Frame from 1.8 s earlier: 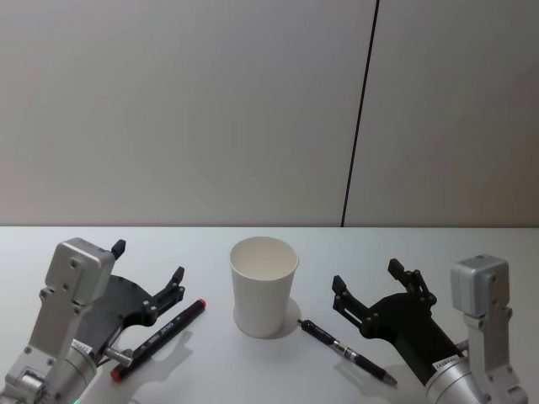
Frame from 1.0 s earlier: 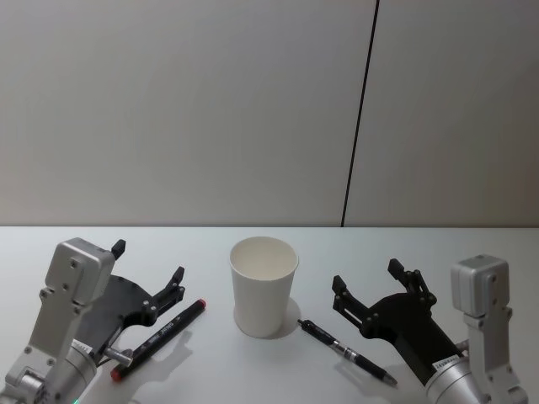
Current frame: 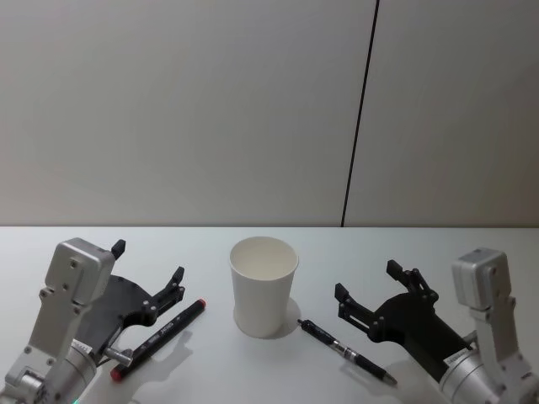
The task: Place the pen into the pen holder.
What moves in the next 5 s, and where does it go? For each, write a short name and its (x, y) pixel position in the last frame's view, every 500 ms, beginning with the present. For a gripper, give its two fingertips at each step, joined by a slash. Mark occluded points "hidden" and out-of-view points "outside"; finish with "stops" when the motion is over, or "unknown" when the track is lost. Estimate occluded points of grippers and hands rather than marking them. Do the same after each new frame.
robot's right gripper: (340, 285)/(391, 261) (350, 304)/(395, 273) (347, 328)/(386, 290) (346, 348)/(381, 308) (342, 356)/(377, 319) (332, 356)/(368, 324) (328, 354)/(364, 323) (327, 353)/(363, 323) (326, 356)/(362, 325) (328, 355)/(359, 328) (329, 353)/(356, 329)

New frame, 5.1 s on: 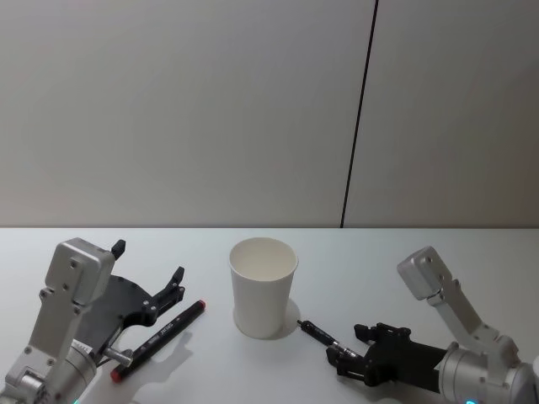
black ballpoint pen: (348, 353) (348, 349) (348, 341) (349, 332) (353, 290) (360, 229) (351, 189) (322, 196) (292, 202) (270, 212) (261, 219)
robot's right gripper: (329, 352)/(356, 329) (335, 345)/(347, 334) (339, 342)/(344, 337) (341, 324)/(347, 320) (348, 279)/(354, 277) (357, 218)/(363, 217) (351, 179)/(356, 178) (321, 186)/(326, 185) (290, 193)/(296, 191) (269, 204)/(276, 202) (258, 209)/(265, 207)

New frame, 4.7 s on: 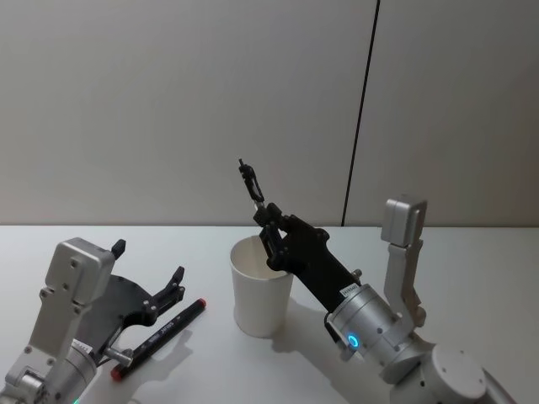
black ballpoint pen: (264, 215) (258, 222) (250, 252) (247, 271) stops
robot's right gripper: (262, 207)/(269, 205) (256, 210)/(263, 208) (247, 211)/(266, 205) (236, 215)/(276, 202) (252, 209)/(295, 197) (300, 192)/(342, 190) (308, 208)/(352, 203) (324, 254)/(375, 241) (338, 277)/(393, 260) stops

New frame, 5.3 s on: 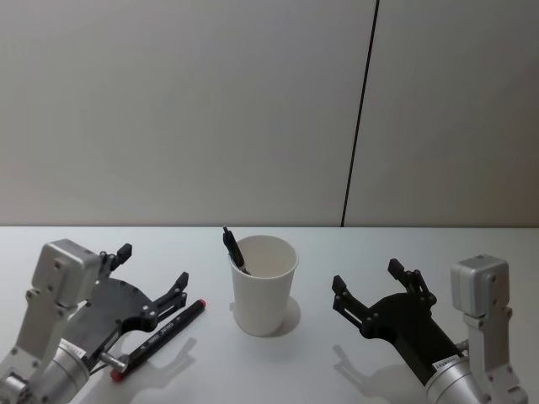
robot's left gripper: (128, 245)/(182, 273) (124, 260)/(175, 291) (119, 279)/(164, 310) (116, 298)/(158, 329) (117, 313)/(158, 343) (118, 323)/(160, 352) (119, 331)/(160, 360) (119, 335)/(159, 362) (121, 337)/(157, 361) (125, 339)/(157, 362) (131, 343)/(157, 362)

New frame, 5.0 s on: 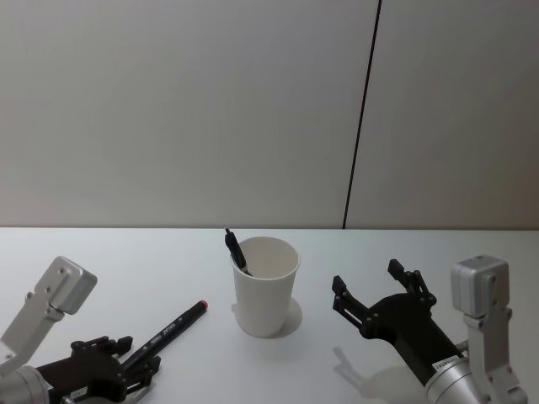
black marker with red ends: (158, 340) (158, 340) (158, 340) (158, 340) (159, 340) (160, 341) (156, 325) (146, 296) (133, 258) (150, 233) (202, 235)
robot's left gripper: (131, 343)/(157, 362) (135, 344)/(157, 360) (136, 346)/(153, 358) (137, 347)/(150, 356) (139, 348)/(148, 355) (139, 348)/(148, 354) (136, 339)/(146, 344) (124, 309)/(134, 314) (105, 274)/(117, 280) (122, 248)/(133, 256) (172, 247)/(182, 256)

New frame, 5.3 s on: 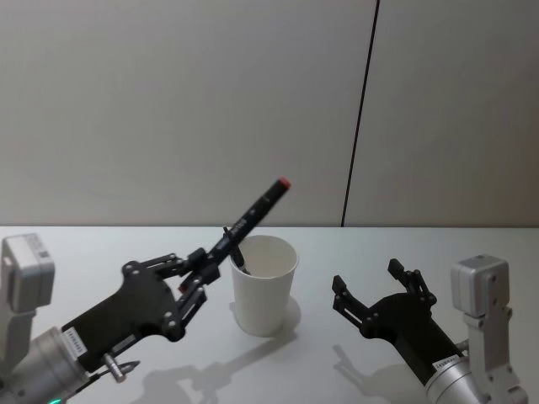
black marker with red ends: (234, 236) (267, 238) (276, 236) stops
robot's left gripper: (206, 251)/(215, 261) (238, 253)/(245, 263) (247, 250)/(253, 260) stops
robot's right gripper: (339, 277)/(393, 260) (339, 277)/(393, 260) (339, 277)/(393, 260) (340, 274)/(394, 257) (338, 267)/(389, 246) (333, 271)/(375, 251) (335, 253)/(372, 246) (325, 234)/(360, 238) (311, 223)/(346, 231) (303, 208)/(341, 220) (302, 198)/(342, 216)

